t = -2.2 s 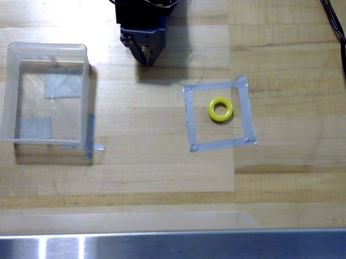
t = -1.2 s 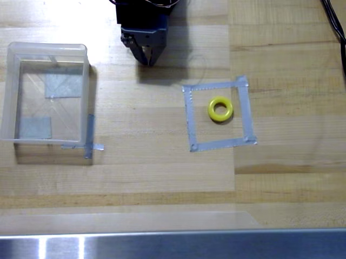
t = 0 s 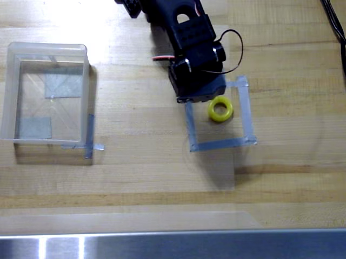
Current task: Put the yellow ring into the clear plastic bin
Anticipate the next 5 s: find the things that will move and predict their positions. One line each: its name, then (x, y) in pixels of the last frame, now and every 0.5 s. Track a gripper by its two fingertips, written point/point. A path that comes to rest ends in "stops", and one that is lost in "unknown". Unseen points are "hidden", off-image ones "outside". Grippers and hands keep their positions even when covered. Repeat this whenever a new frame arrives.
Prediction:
yellow ring: (220, 109) (220, 109) (220, 109) (220, 109) (220, 109) (220, 109) (221, 110) (222, 110) (213, 109) (149, 103) (70, 90)
gripper: (200, 99)/(200, 99) (217, 110)/(212, 111) (210, 103)/(190, 105) (207, 98)/(187, 100) (213, 103)/(193, 104) (219, 108)/(198, 109) (219, 112)/(198, 113) (216, 110)/(212, 111) (212, 107)/(209, 107) (146, 113)/(142, 112) (59, 82)/(56, 80)

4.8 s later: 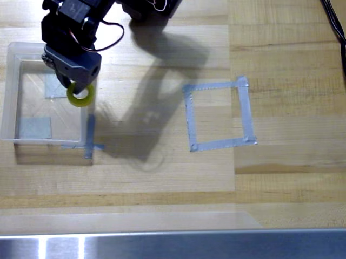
yellow ring: (81, 94) (54, 85) (47, 94) (40, 94) stops
gripper: (79, 95)/(76, 93) (51, 83)/(49, 81) (44, 94)/(42, 91) (36, 93)/(34, 90) (38, 103)/(26, 90) (67, 106)/(52, 96) (131, 82)/(131, 82) (151, 78)/(150, 78) (156, 78)/(155, 77) (155, 65)/(154, 65) (155, 65)/(154, 65)

